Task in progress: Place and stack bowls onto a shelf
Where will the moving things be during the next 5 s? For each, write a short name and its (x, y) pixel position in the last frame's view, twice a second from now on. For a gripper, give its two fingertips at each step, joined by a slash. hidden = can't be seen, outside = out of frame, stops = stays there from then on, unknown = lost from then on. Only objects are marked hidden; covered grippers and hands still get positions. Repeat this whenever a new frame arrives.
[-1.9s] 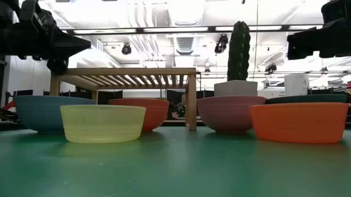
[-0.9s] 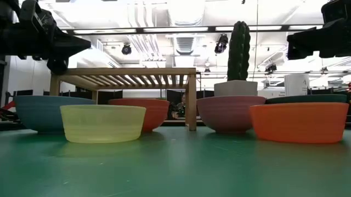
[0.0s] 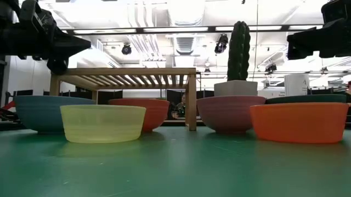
translucent yellow bowl: (103, 124) (103, 124) (103, 124) (103, 124) (103, 124) (103, 124) (103, 124) (103, 124) (103, 123) (114, 88) (126, 51)
robot's left gripper: (89, 44)/(89, 44) (89, 43)/(89, 43) (88, 28)/(88, 28) (85, 15)/(85, 15) outside (117, 19)/(117, 19) (112, 66)/(112, 65) (108, 93)/(100, 90) (99, 124)/(95, 126) (99, 75)/(99, 75) (126, 26)/(126, 26)
robot's right gripper: (293, 45)/(289, 45) (290, 25)/(286, 29) (298, 5)/(294, 10) (287, 13)/(283, 17) (273, 27)/(271, 30) (270, 41)/(268, 43) (270, 41)/(268, 43) (270, 43)/(268, 46) stops

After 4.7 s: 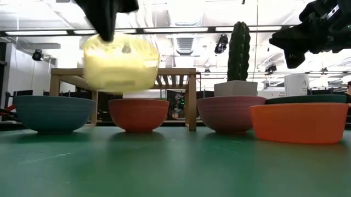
translucent yellow bowl: (121, 63) (129, 45) (118, 52) (102, 65) stops
robot's left gripper: (111, 42)/(111, 42) (128, 29)/(128, 29) (104, 52)/(104, 52) (104, 60)/(104, 60) (105, 61)/(105, 61) (122, 27)/(125, 24) outside outside (109, 3)/(111, 0) outside outside
robot's right gripper: (270, 45)/(269, 47) (271, 45)/(269, 48) (271, 45)/(269, 48) (270, 46)/(268, 49) (270, 47)/(268, 49) (270, 47)/(268, 49) (266, 23)/(265, 27) (240, 24)/(239, 27) (258, 73)/(257, 74) (234, 83)/(231, 83) (231, 103)/(228, 102)

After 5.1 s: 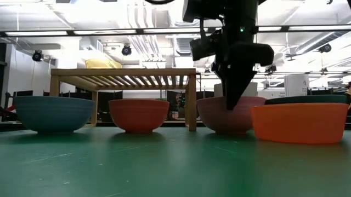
pink ribbed bowl: (231, 114) (207, 83) (176, 39) (163, 32) (160, 55) (159, 59) (157, 61) (155, 61) stops
robot's right gripper: (231, 107)/(229, 106) (229, 89)/(229, 89) (176, 9)/(176, 9) (163, 23)/(163, 23) (159, 49)/(159, 49) (159, 52)/(159, 51) (156, 44)/(157, 43) (166, 5)/(166, 7) outside outside outside

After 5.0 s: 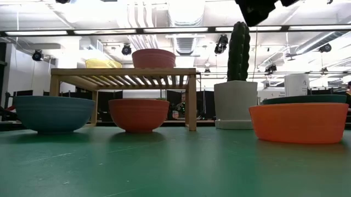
translucent lime green bowl: hidden hidden hidden hidden hidden hidden (16, 71) (55, 30) (93, 29) (110, 37) (110, 48)
robot's left gripper: outside outside (29, 14)/(25, 0) outside outside outside outside outside (108, 7)/(108, 7) (108, 35)/(108, 35) (106, 41)/(106, 41)
robot's right gripper: outside outside/(254, 2) outside outside outside outside/(272, 0) (271, 2)/(267, 5) (271, 3)/(267, 7) (270, 4)/(267, 7) (270, 5)/(267, 8) (271, 8)/(267, 11)

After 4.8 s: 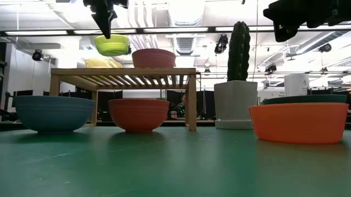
translucent lime green bowl: (112, 45) (106, 53) (103, 59) (103, 62) stops
red ribbed bowl: (139, 115) (139, 115) (139, 115) (139, 115) (139, 115) (139, 115) (139, 115) (139, 115) (139, 115) (134, 96) (128, 73)
robot's left gripper: (108, 39)/(108, 39) (102, 48)/(102, 48) (100, 51)/(100, 51) (97, 46)/(97, 46) outside outside outside outside stops
robot's right gripper: (271, 5)/(267, 9) (271, 8)/(267, 11) (271, 8)/(267, 11) (269, 8)/(265, 12) (247, 3)/(245, 7) (202, 21)/(201, 23) (158, 43)/(159, 43) (136, 80)/(138, 79) (138, 100)/(141, 97) (139, 109)/(140, 109) (131, 72)/(131, 72)

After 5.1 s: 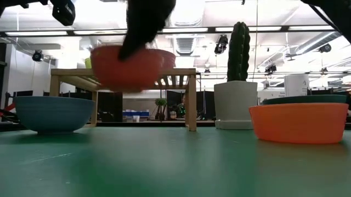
red ribbed bowl: (127, 68) (137, 29) (154, 39) (156, 43) (155, 46) (155, 47) stops
robot's right gripper: (129, 53)/(129, 53) (142, 19)/(142, 19) (151, 31)/(151, 31) (150, 33)/(150, 33) (149, 33)/(150, 33) (150, 33)/(151, 33) (150, 33)/(151, 33) (148, 30)/(151, 31) (138, 12)/(142, 15) (135, 32)/(135, 33) (126, 27)/(126, 27)

